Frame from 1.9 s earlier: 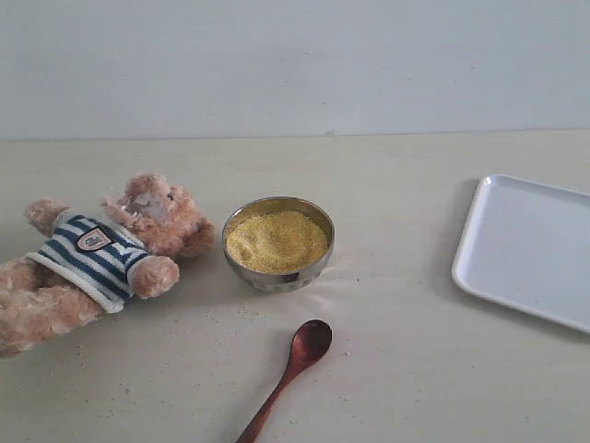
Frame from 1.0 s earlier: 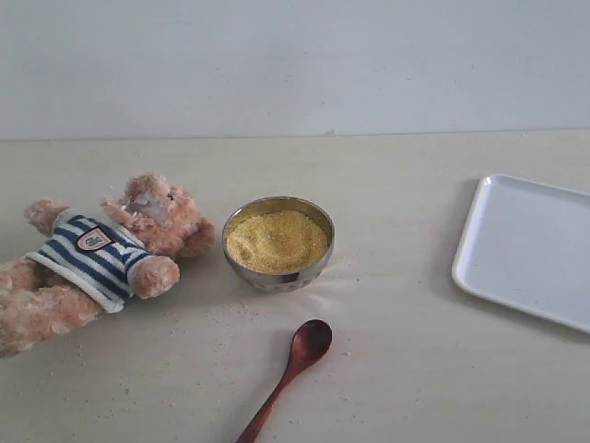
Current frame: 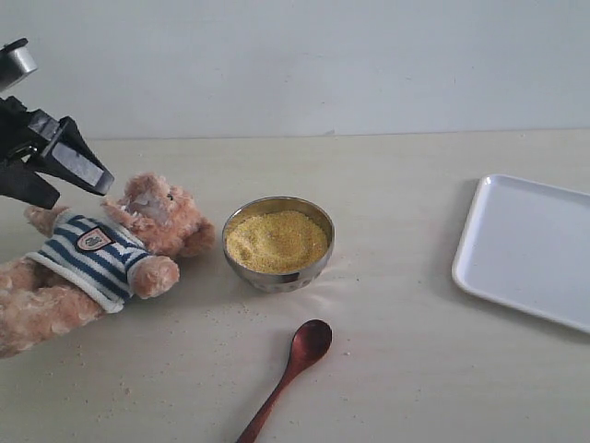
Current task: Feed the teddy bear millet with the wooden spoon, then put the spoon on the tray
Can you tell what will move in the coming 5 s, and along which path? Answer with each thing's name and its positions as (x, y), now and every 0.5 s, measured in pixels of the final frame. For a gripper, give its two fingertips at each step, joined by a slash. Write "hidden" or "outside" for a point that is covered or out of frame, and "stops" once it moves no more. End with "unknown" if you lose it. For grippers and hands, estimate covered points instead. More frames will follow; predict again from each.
teddy bear in striped sweater: (98, 262) (98, 262) (98, 261) (106, 258) (102, 193) (103, 174) (106, 190) stops
robot's left gripper: (61, 199)/(113, 187) (5, 220)/(62, 228) (41, 251)/(90, 258) (90, 268)/(120, 265) (97, 230)/(112, 227) (107, 189)/(120, 175) (118, 192)/(128, 178) (117, 191)/(128, 179) stops
robot's right gripper: outside outside outside outside outside outside outside outside (234, 346)/(236, 345) (205, 405)/(283, 383) (247, 428)/(328, 417)

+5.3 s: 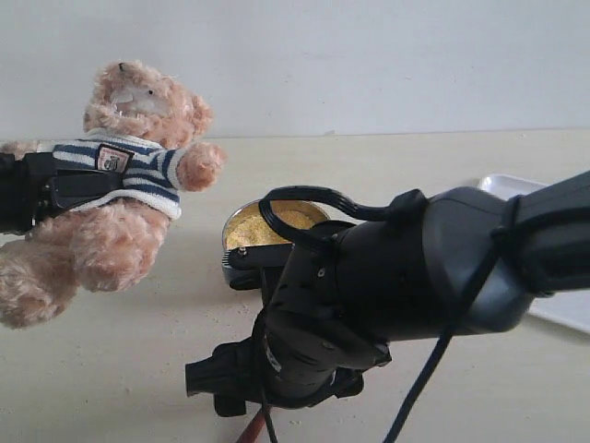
teddy bear in striped sweater: (105, 194) (105, 194) (105, 194) (105, 195) (105, 197) (105, 197) (105, 198) (105, 200) (106, 204) stops
dark red wooden spoon: (289, 374) (289, 374) (303, 374) (320, 374) (324, 373) (324, 373) (324, 373) (324, 373) (324, 373) (332, 370) (343, 351)
robot's right gripper: (236, 400)/(315, 387) (245, 404)/(325, 391) (265, 430)/(343, 413) (328, 415)/(399, 379) (363, 414)/(438, 376) outside/(402, 410) (354, 417)/(403, 383) (381, 388)/(411, 366) (340, 439)/(392, 401) outside/(361, 426) (373, 399)/(387, 390)

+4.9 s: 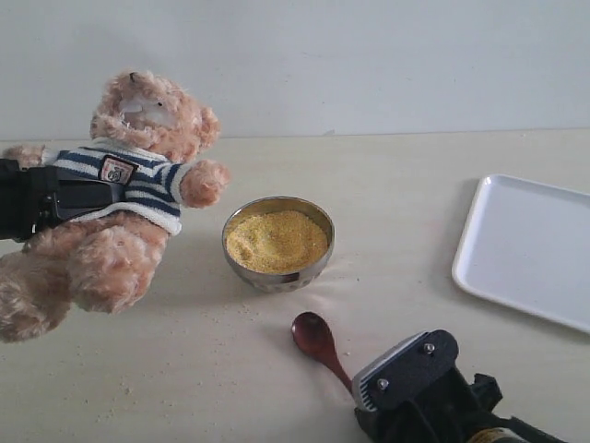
teddy bear in striped sweater: (106, 208) (106, 209) (106, 211) (106, 212) (110, 230) (111, 230) (111, 229) (117, 245) (122, 259) (122, 259) (123, 265)
dark red wooden spoon: (337, 368) (364, 282) (390, 196) (417, 110) (273, 201) (323, 166) (383, 173) (348, 193) (315, 213) (297, 229) (294, 232)
robot's left gripper: (119, 202)/(131, 193) (119, 202)/(131, 193) (119, 202)/(131, 193) (120, 206)/(132, 197) (127, 227)/(138, 218) (127, 226)/(138, 218) (126, 225)/(138, 217) (125, 247)/(138, 237) (133, 258)/(145, 248) stops
robot's right gripper: (354, 429)/(367, 419) (370, 323)/(385, 311) outside (450, 138)/(464, 125) (338, 238)/(345, 223) (356, 211)/(366, 200) (408, 184)/(416, 173) (361, 233)/(363, 217) (335, 225)/(337, 210) (314, 240)/(317, 225) (316, 244)/(320, 230)

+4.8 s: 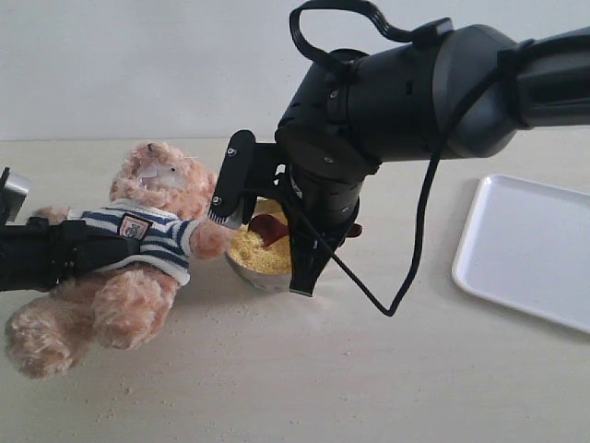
teddy bear in striped sweater: (122, 259) (125, 272) stops
dark red wooden spoon: (297, 230) (289, 234) (307, 208) (284, 162) (261, 117) (224, 130) (195, 152) (191, 162) (201, 164) (215, 165) (208, 158)
robot's left gripper: (133, 257)/(145, 248) (138, 272)/(149, 261) (150, 268)/(158, 259) stops
robot's right gripper: (314, 241)/(318, 226) (308, 247)/(313, 233) (325, 220)/(333, 208) (345, 207)/(353, 198) (308, 152)/(317, 145) (228, 121)/(238, 113) (228, 184)/(236, 172) (227, 177)/(233, 163) (229, 177)/(231, 161) (243, 175)/(245, 160) (246, 163)/(247, 147)

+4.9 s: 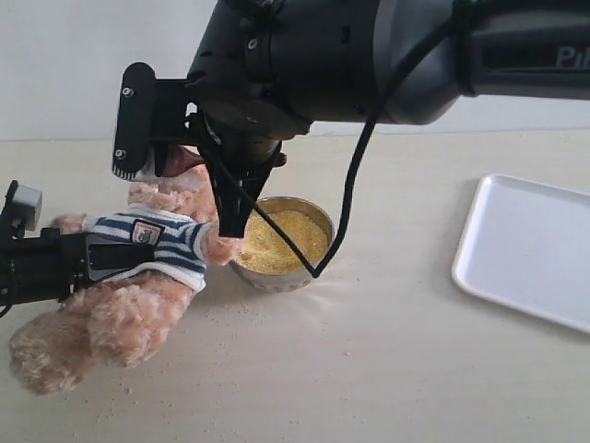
teddy bear in striped sweater: (128, 269) (131, 281) (129, 271) (121, 241) (116, 219) (113, 203) (112, 190) stops
dark red wooden spoon: (208, 160) (206, 153) (268, 122) (322, 121) (323, 146) (312, 170) (308, 194) (319, 209) (304, 217) (301, 224) (308, 213)
robot's left gripper: (152, 263)/(160, 254) (159, 283)/(166, 274) (155, 269)/(163, 262) (149, 245)/(156, 235) (136, 210)/(144, 199) (137, 194)/(143, 180) (137, 194)/(143, 180) (137, 194)/(143, 180) (137, 191)/(143, 177) (139, 198)/(145, 184) (139, 198)/(145, 184)
robot's right gripper: (237, 172)/(239, 156) (237, 172)/(239, 155) (258, 105)/(265, 88) (360, 148)/(369, 138) (348, 143)/(357, 133) (343, 153)/(352, 144) (325, 205)/(332, 195) (334, 213)/(339, 201) (327, 228)/(331, 216) (316, 242)/(322, 231) (317, 216)/(323, 205)

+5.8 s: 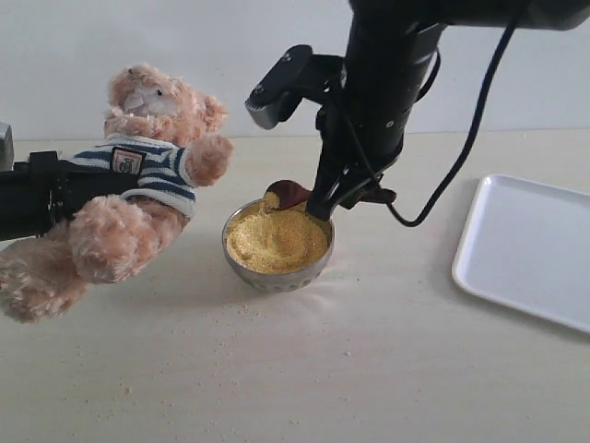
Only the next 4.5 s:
dark red wooden spoon: (320, 196) (321, 170) (275, 86) (227, 65) (192, 71) (184, 84) (188, 90) (181, 92) (190, 88) (185, 90)
robot's right gripper: (340, 205)/(347, 194) (343, 182)/(351, 172) (301, 103)/(312, 95) (242, 70)/(254, 65) (208, 84)/(219, 77) (210, 114)/(220, 104) (218, 107)/(225, 94) (214, 103)/(217, 87) (229, 100)/(232, 84) (212, 102)/(219, 87)

